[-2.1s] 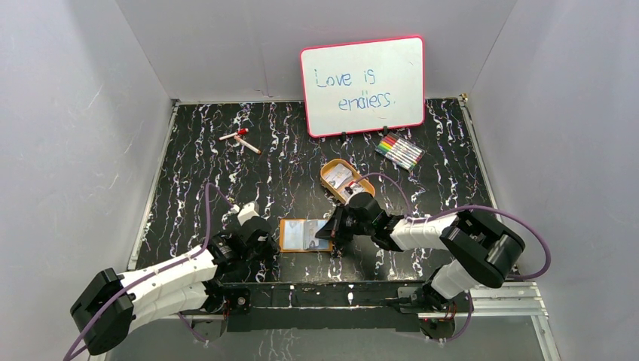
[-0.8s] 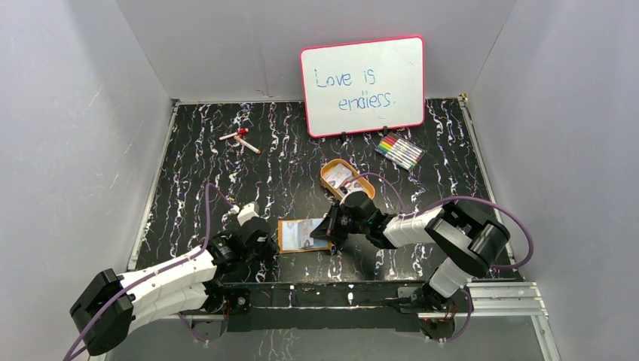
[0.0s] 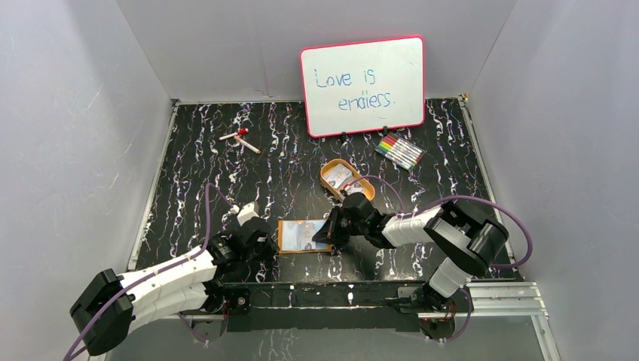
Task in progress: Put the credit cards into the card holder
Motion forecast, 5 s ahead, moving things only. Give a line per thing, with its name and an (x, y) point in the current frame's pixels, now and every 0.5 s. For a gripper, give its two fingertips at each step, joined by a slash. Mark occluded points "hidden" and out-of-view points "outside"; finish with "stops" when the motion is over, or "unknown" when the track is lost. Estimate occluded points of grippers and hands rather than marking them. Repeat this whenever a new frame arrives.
silver credit card: (310, 235) (309, 235) (307, 235) (306, 234) (303, 234) (300, 234) (297, 235) stops
robot's left gripper: (277, 247)/(278, 247) (277, 247)/(277, 247) (276, 247)/(277, 247) (276, 247)/(277, 247) (277, 247)/(277, 247) (277, 247)/(277, 247) (277, 247)/(278, 246) (277, 246)/(278, 246) (275, 241)/(276, 240) (289, 231)/(291, 230) (289, 237)/(291, 237)
robot's right gripper: (314, 238)/(314, 238) (313, 238)/(313, 238) (310, 235)/(310, 235) (310, 233)/(310, 233) (304, 235)/(304, 235) (297, 235)/(299, 235) (297, 237)/(301, 238) (296, 237)/(302, 238) (305, 225)/(313, 225) (319, 233)/(326, 233) (317, 236)/(324, 237)

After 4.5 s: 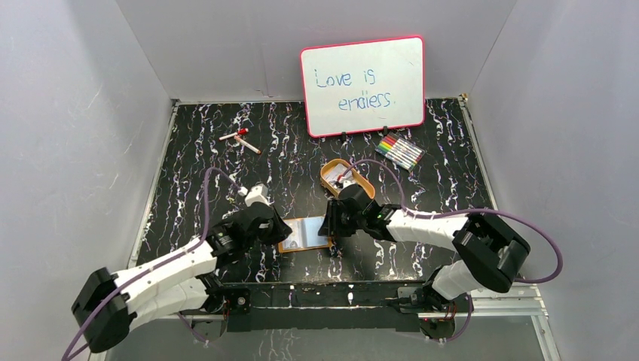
robot's right gripper: (319, 232)/(326, 232) (317, 236)/(324, 236) (313, 237)/(319, 238) (306, 235)/(312, 235) (313, 225)/(320, 226) (315, 229)/(322, 230) (315, 230)/(323, 231) (311, 232)/(318, 233) (309, 231)/(316, 233) (311, 230)/(319, 232) (314, 232)/(322, 234)

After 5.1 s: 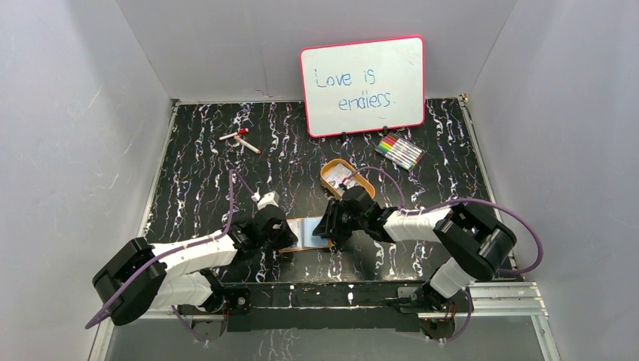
robot's left gripper: (295, 238)/(296, 238) (295, 238)/(296, 238) (295, 238)/(296, 238) (295, 238)/(296, 238) (295, 238)/(296, 238) (289, 234)/(290, 234) (275, 228)/(275, 228) (269, 225)/(269, 224) (269, 219)/(270, 218) (285, 227)/(286, 227) (285, 230)/(286, 230)
robot's right gripper: (314, 232)/(323, 235) (316, 232)/(325, 235) (314, 234)/(321, 236) (312, 234)/(317, 235) (312, 233)/(314, 233) (299, 227)/(304, 228) (290, 234)/(295, 235) (275, 233)/(283, 233) (285, 221)/(293, 219) (344, 181)/(354, 186) (344, 178)/(354, 187)

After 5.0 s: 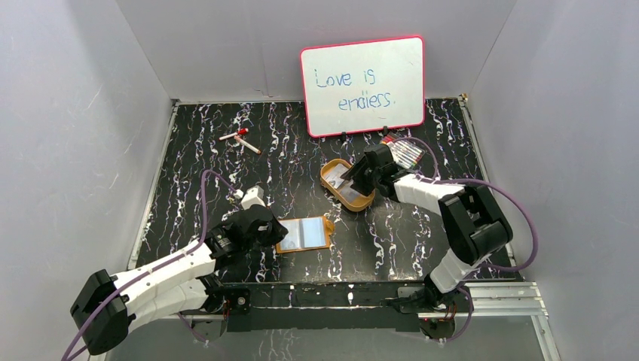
silver credit card: (338, 177) (338, 177) (338, 177) (338, 176) (339, 175) (339, 171) (332, 177) (324, 202) (316, 226) (311, 232) (310, 232)
robot's left gripper: (285, 230)/(286, 230) (286, 231)/(287, 230) (286, 231)/(287, 231) (286, 231)/(287, 231) (286, 231)/(287, 231) (286, 230)/(287, 230) (282, 229)/(283, 229) (283, 234)/(284, 233) (280, 238)/(280, 238) stops
robot's right gripper: (343, 176)/(353, 185) (341, 176)/(348, 184) (342, 178)/(347, 183) (344, 180)/(346, 183) (345, 176)/(345, 176) (349, 169)/(349, 169) (329, 189)/(329, 189) (321, 231)/(321, 231) (314, 227)/(314, 227) stops

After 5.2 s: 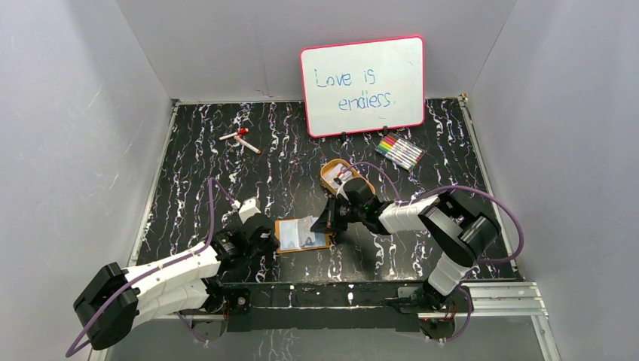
silver credit card: (310, 232) (308, 233) (305, 234) (302, 235) (299, 236) (296, 236) (291, 236) (288, 237) (286, 238) (282, 239) (280, 239)
robot's right gripper: (312, 229)/(312, 229) (309, 230)/(309, 230) (306, 231)/(306, 231) (303, 233)/(303, 233) (300, 236)/(302, 236) (297, 235)/(302, 236) (291, 237)/(296, 237) (288, 237)/(293, 237) (287, 238)/(293, 238) (286, 239)/(291, 239) (288, 234)/(296, 234)

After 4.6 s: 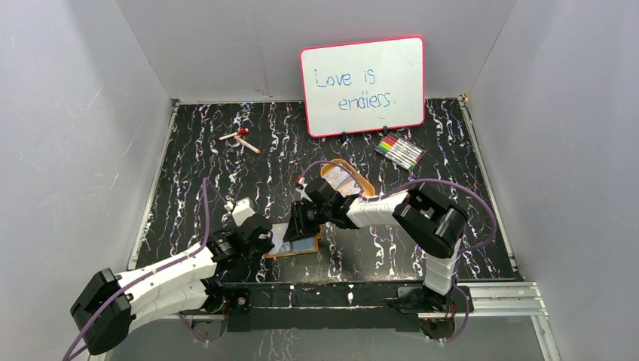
orange card holder: (293, 239) (292, 239) (292, 239) (291, 239) (292, 240) (301, 244) (303, 250) (294, 258) (291, 264) stops
silver credit card: (281, 239) (280, 239) (280, 239) (279, 240) (280, 241) (290, 245) (295, 253) (287, 262) hidden hidden hidden
robot's left gripper: (269, 241)/(270, 241) (268, 238)/(268, 238) (265, 238)/(266, 237) (264, 238)/(265, 238) (265, 237)/(265, 237) (263, 247)/(269, 244) (273, 247)/(284, 242) (272, 249)/(277, 246) (257, 240)/(264, 236) (261, 251)/(273, 242) (266, 266)/(273, 260)
robot's right gripper: (284, 239)/(289, 239) (291, 228)/(301, 226) (313, 230)/(326, 228) (315, 230)/(326, 228) (322, 228)/(322, 228) (337, 239)/(337, 239) (323, 229)/(323, 229) (298, 237)/(298, 237) (281, 259)/(293, 251) (285, 264)/(296, 254) (307, 245)/(320, 237)

